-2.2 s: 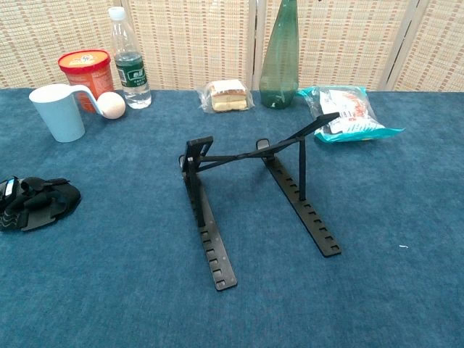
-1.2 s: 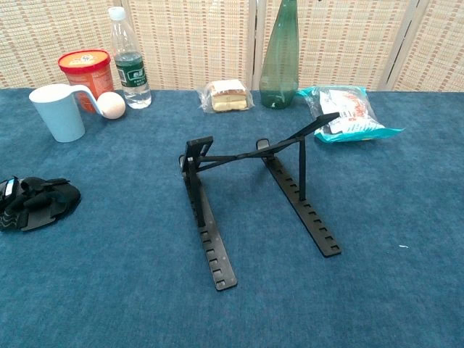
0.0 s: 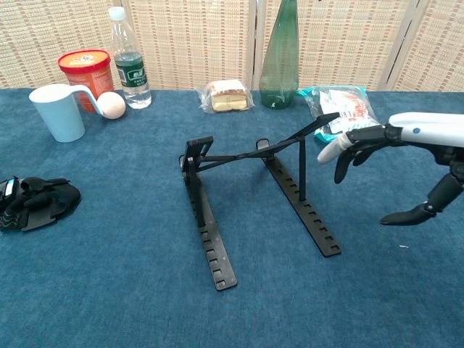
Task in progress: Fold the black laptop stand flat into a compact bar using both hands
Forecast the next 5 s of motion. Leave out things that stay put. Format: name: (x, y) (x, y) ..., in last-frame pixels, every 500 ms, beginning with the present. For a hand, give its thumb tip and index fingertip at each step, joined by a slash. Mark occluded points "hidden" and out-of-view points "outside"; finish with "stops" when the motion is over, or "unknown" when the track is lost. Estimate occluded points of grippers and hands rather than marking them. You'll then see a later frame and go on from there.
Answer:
black folding laptop stand: (252, 191) (249, 182) (245, 169) (243, 161) stops
right robot hand: (382, 221)/(320, 159) (332, 182)/(280, 120) (296, 145)/(257, 81) (281, 126)/(249, 65) (295, 136)/(262, 76) (325, 158)/(285, 99) (310, 166)/(276, 112) (300, 173)/(272, 120) (296, 176)/(271, 124) (294, 173)/(270, 122) (289, 165)/(262, 110)

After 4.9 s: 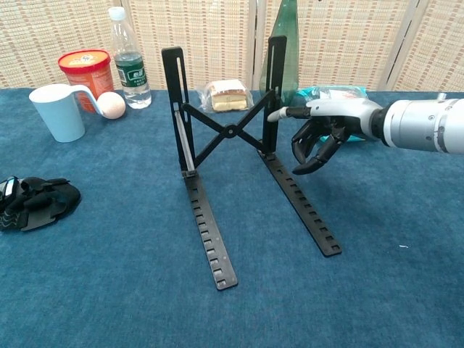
black folding laptop stand: (242, 160) (242, 160) (242, 160) (242, 160) (242, 160) (241, 159) (241, 159) (241, 159) (241, 159) (241, 161) (245, 182)
right robot hand: (294, 171)/(269, 119) (271, 142)/(233, 75) (191, 161)/(143, 76) (163, 189)/(129, 115) (160, 187)/(137, 124) (162, 168)/(143, 105) (192, 94)/(165, 31) (276, 29)/(254, 0) (293, 43)/(279, 1) (275, 57)/(264, 17) (320, 65)/(280, 25)

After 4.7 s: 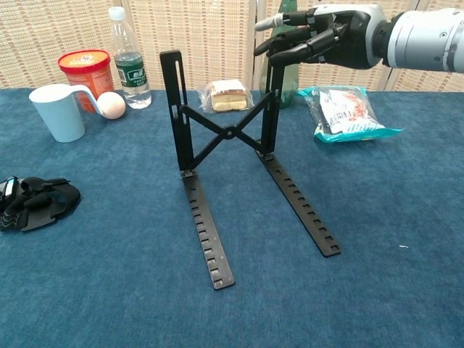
black folding laptop stand: (241, 162) (247, 195) (250, 210) (250, 210) (250, 210) (250, 210) (250, 210) (245, 208) (237, 206) (233, 206) (225, 203)
left robot hand: outside outside (0, 149)/(41, 78) (60, 162)/(103, 96) (119, 174)/(159, 115) (139, 182)/(175, 126) (147, 189)/(180, 135) (155, 195)/(185, 141) (162, 198)/(190, 144) (167, 197)/(194, 143) (171, 196)/(196, 144)
right robot hand: (270, 60)/(256, 27) (353, 68)/(297, 24) (390, 118)/(315, 48) (379, 182)/(299, 102) (371, 207)/(290, 137) (362, 218)/(283, 158) (345, 230)/(268, 177) (327, 233)/(250, 183) (313, 232)/(238, 180) (303, 228)/(230, 175) (291, 226)/(215, 175)

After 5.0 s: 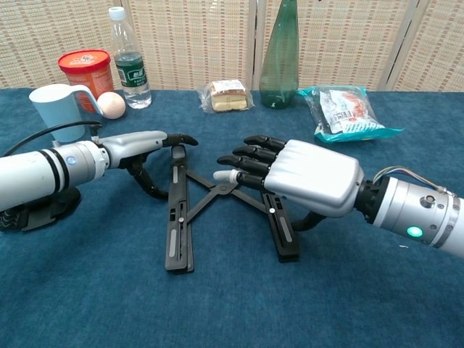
black folding laptop stand: (225, 203) (221, 203) (218, 203) stops
left robot hand: (171, 196)/(196, 144) (178, 196)/(204, 144) (183, 197)/(211, 144) (164, 186)/(191, 131) (129, 167)/(153, 110) (110, 158)/(132, 101) (105, 157)/(125, 100) (102, 157)/(121, 102) stops
right robot hand: (291, 226)/(215, 175) (272, 225)/(195, 173) (258, 224)/(179, 172) (261, 228)/(176, 176) (270, 232)/(175, 190) (269, 235)/(169, 211) (269, 243)/(171, 229) (264, 244)/(168, 233) (259, 244)/(163, 233) (251, 243)/(160, 230) (242, 239)/(170, 230)

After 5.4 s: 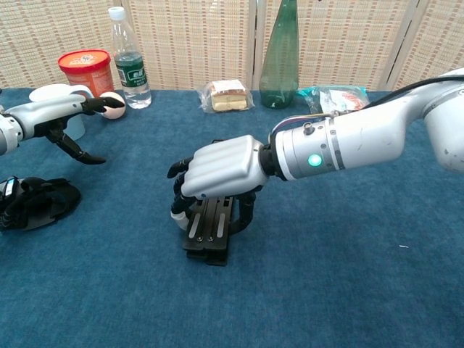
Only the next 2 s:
left robot hand: (105, 161)/(123, 105) (104, 154)/(125, 97) (39, 141)/(60, 75) outside outside
right robot hand: (229, 231)/(186, 227) (240, 208)/(156, 174) (355, 146)/(296, 75) outside outside

